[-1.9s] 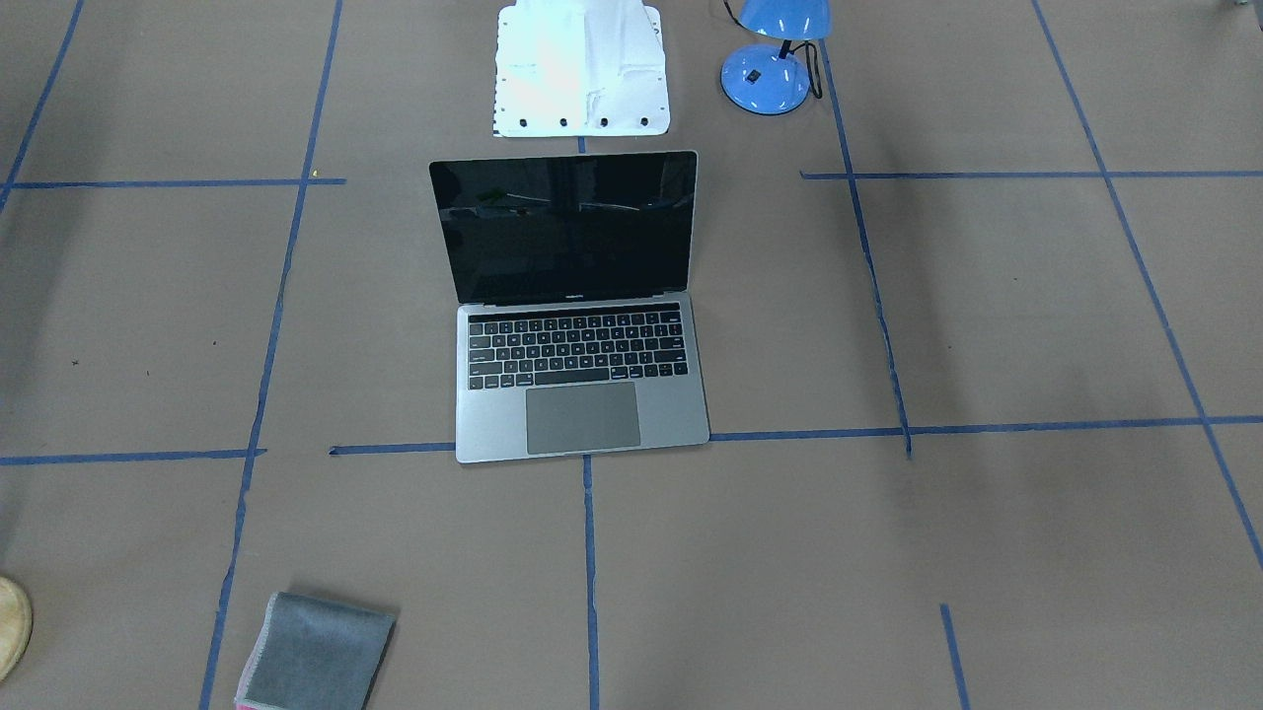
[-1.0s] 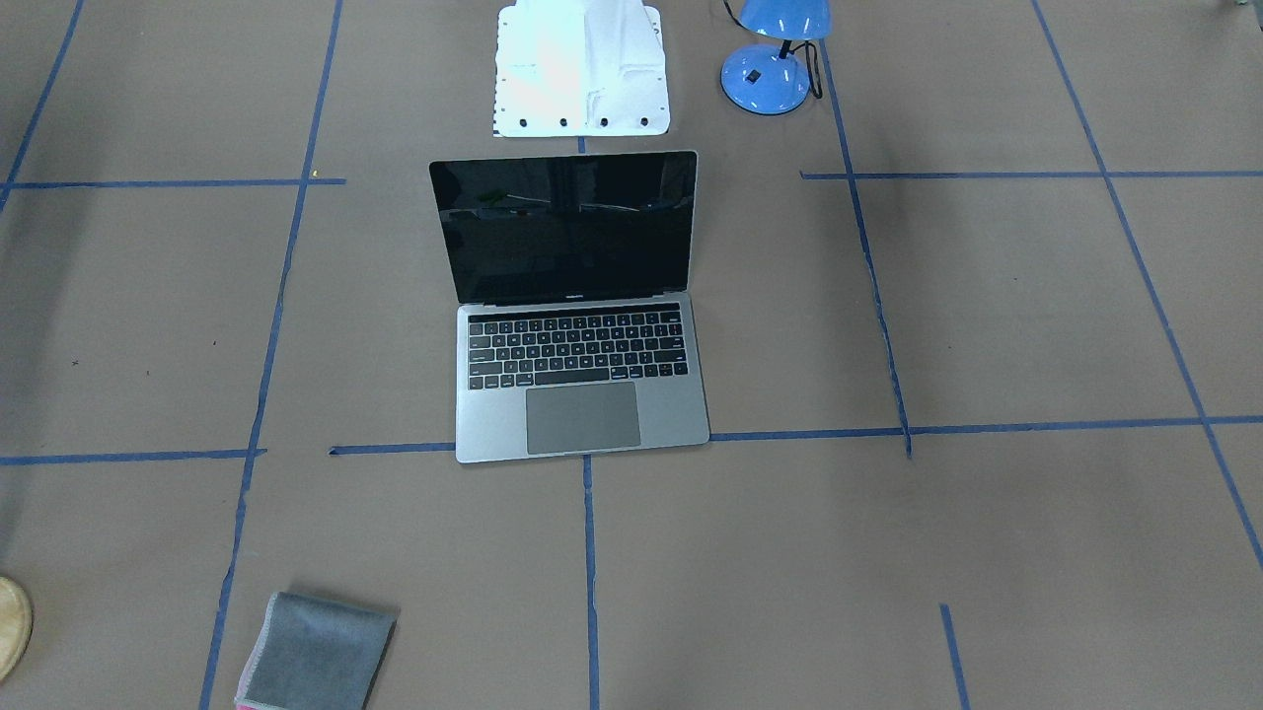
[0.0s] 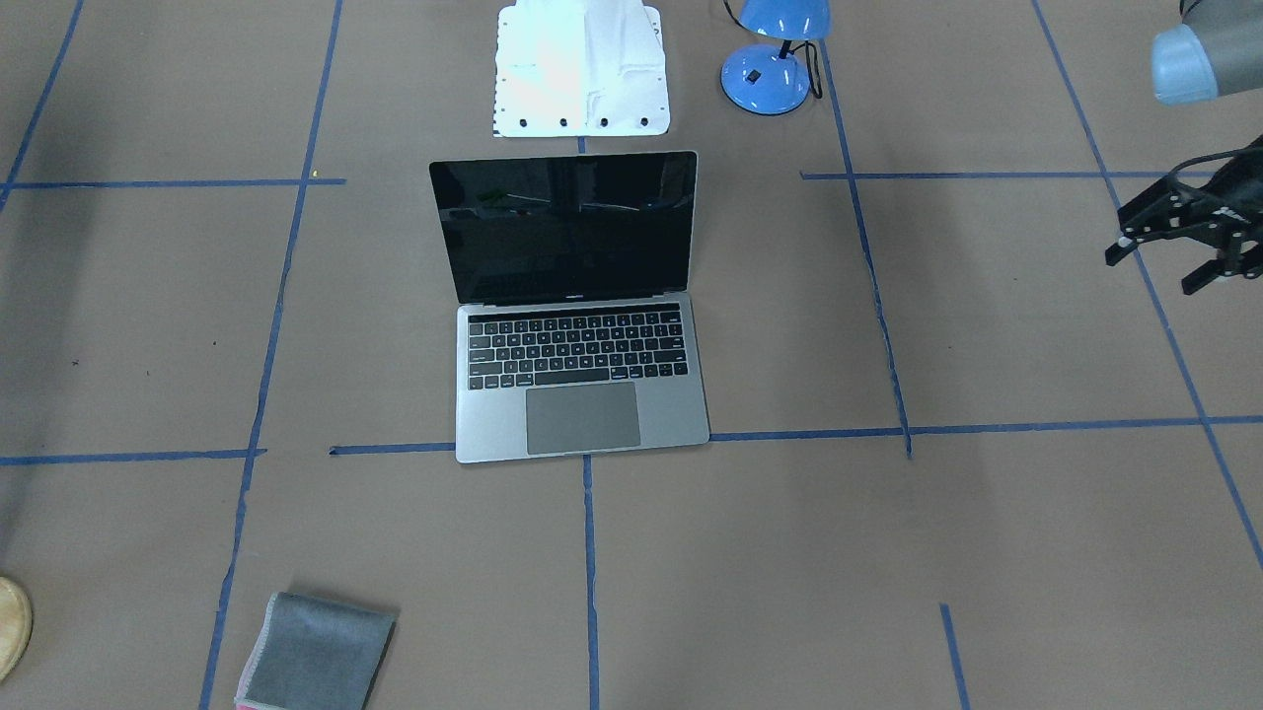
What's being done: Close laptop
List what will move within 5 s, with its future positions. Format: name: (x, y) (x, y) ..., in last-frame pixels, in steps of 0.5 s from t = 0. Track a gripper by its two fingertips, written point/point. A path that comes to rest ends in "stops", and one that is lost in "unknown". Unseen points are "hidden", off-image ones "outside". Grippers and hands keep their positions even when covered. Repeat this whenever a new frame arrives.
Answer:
robot's left gripper: (1181, 288)/(1109, 261) (1037, 272)/(977, 249) (915, 251)/(860, 226) (824, 224)/(791, 207) (782, 202)/(781, 202) (745, 187)/(745, 187) (712, 154)/(712, 153) (690, 145)/(689, 145) (679, 142)/(678, 142) (671, 142)/(670, 142) (671, 153)/(671, 153)
robot's right gripper: outside (52, 246)/outside (241, 208)/(194, 231) (307, 163)/(286, 177) (373, 154)/(369, 156) (405, 134)/(405, 135) (434, 132)/(434, 132) (433, 152)/(432, 152) (438, 164)/(437, 164) (439, 178)/(439, 179) (438, 188)/(437, 188)

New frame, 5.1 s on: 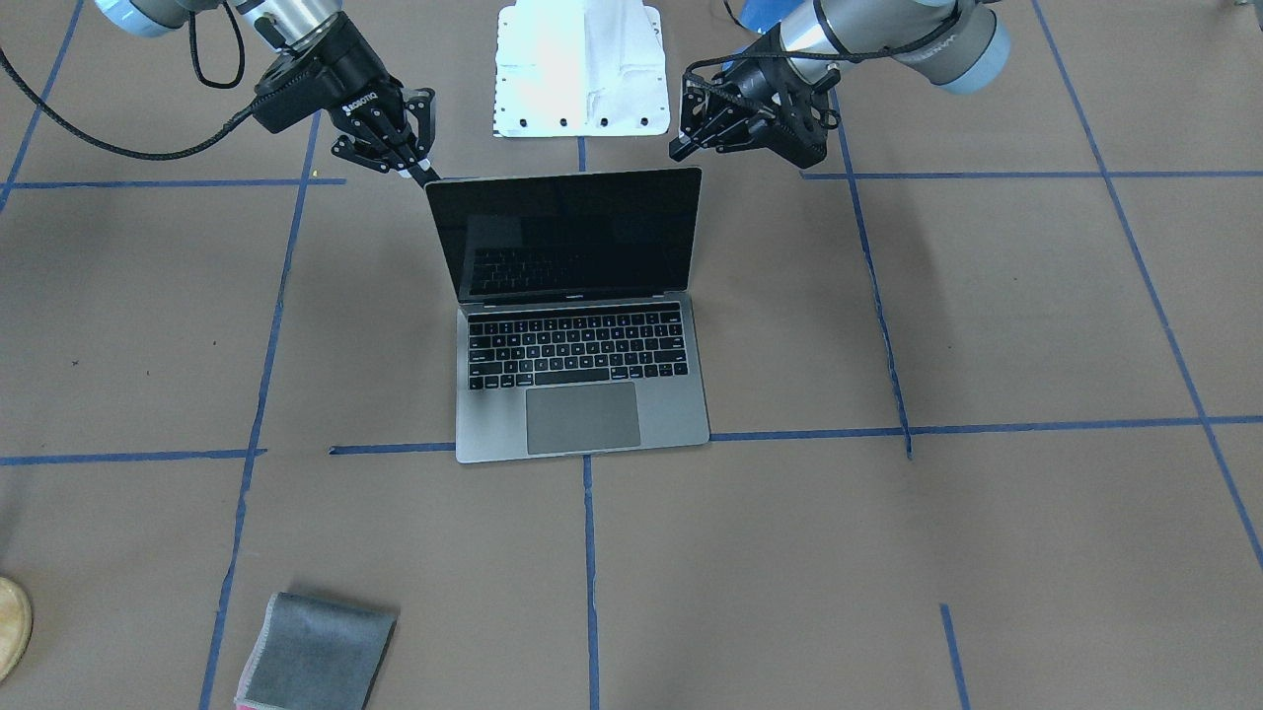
silver laptop: (572, 314) (573, 324) (574, 335) (575, 346) (579, 367) (581, 375) stops
robot's left gripper: (672, 157)/(671, 156) (680, 175)/(679, 175) (695, 200)/(695, 200) (694, 235)/(694, 235) (691, 266)/(691, 266) (690, 309)/(690, 309) (692, 378)/(692, 378) (693, 403)/(692, 403) (745, 396)/(714, 396) (906, 361)/(830, 361) (1172, 339)/(1077, 327)
robot's right gripper: (437, 190)/(437, 190) (445, 198)/(444, 198) (442, 211)/(442, 211) (447, 247)/(446, 247) (445, 300)/(445, 300) (460, 368)/(459, 368) (471, 423)/(471, 423) (479, 435)/(478, 435) (454, 443)/(418, 440) (289, 454)/(209, 455) (6, 447)/outside

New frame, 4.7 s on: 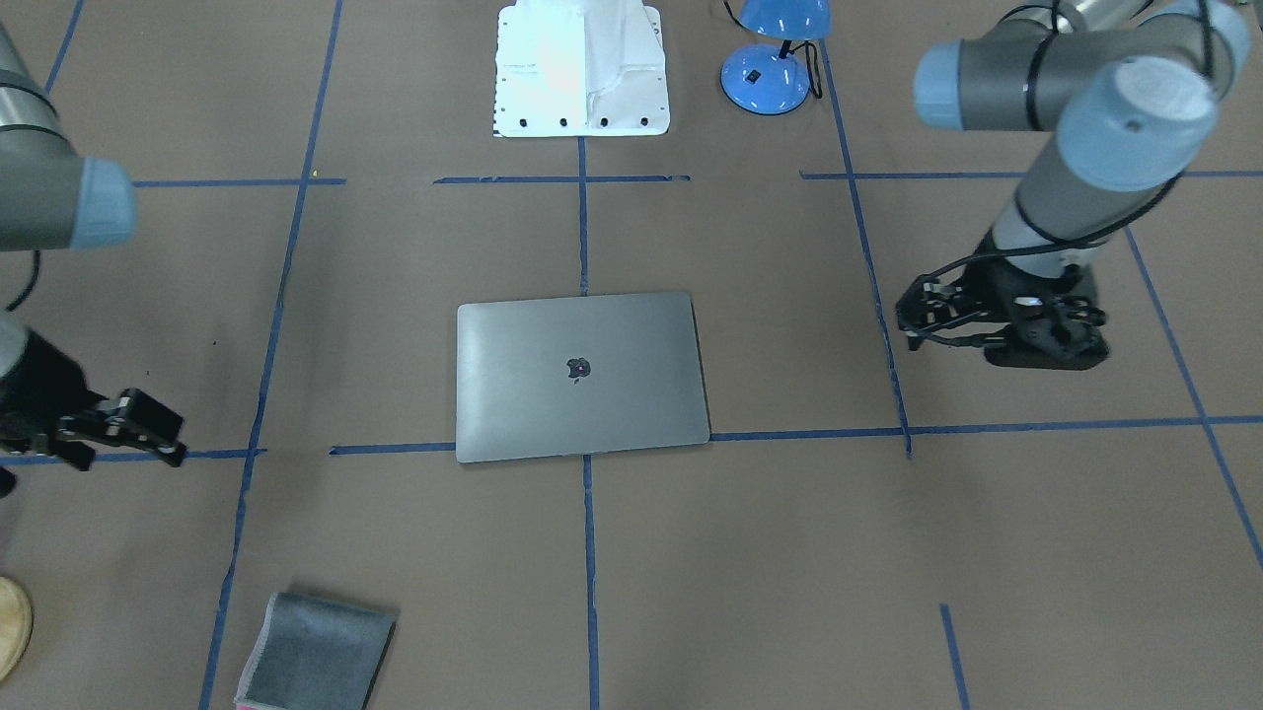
robot's left gripper: (999, 348)/(915, 344) outside/(1181, 310) outside outside outside outside stops
robot's right gripper: (179, 457)/(94, 462) outside outside outside outside outside stops

